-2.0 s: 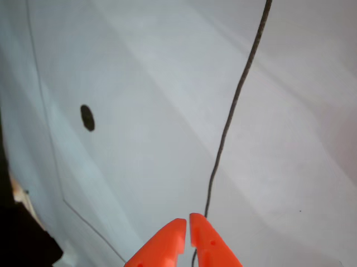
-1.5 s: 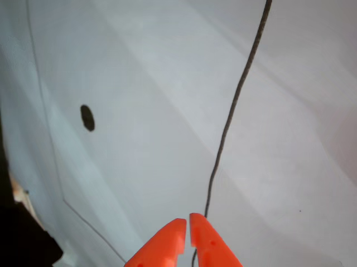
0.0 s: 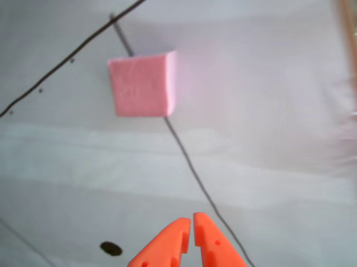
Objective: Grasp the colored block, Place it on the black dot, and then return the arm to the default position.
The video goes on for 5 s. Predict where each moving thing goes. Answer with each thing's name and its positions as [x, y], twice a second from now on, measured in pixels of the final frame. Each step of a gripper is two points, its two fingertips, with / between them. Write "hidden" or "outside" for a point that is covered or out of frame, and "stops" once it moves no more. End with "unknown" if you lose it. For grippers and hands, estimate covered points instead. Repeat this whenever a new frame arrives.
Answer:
pink foam block: [143, 85] [181, 136] [184, 170] [171, 190] [157, 208] [143, 226] [148, 229] [169, 227] [173, 227] stops
orange gripper: [187, 219]/[197, 213] [187, 218]/[197, 213] [187, 218]/[197, 212] [149, 219]/[197, 212] [102, 219]/[197, 212] [54, 220]/[197, 212] [78, 217]/[197, 212] [122, 215]/[197, 212] [131, 215]/[197, 212] stops

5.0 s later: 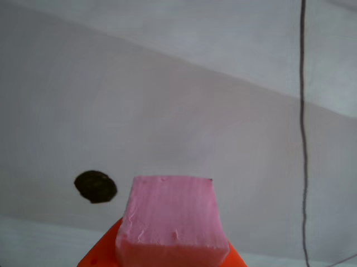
pink foam block: [173, 227] [173, 227] [173, 228] [172, 228] [172, 228] [166, 218] [149, 192] [144, 161] [181, 115] [192, 104] [158, 104]
orange gripper: [131, 215]/[197, 212] [131, 215]/[197, 212] [130, 215]/[197, 213] [130, 216]/[196, 213] [130, 216]/[196, 213] [108, 219]/[196, 213] [52, 226]/[196, 212] [28, 228]/[196, 212] [124, 214]/[196, 214] [183, 219]/[194, 214] [183, 219]/[194, 214]

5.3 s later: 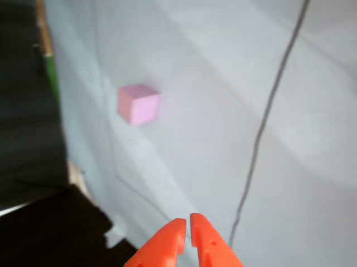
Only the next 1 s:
pink foam block: [138, 104] [57, 97] [74, 98]

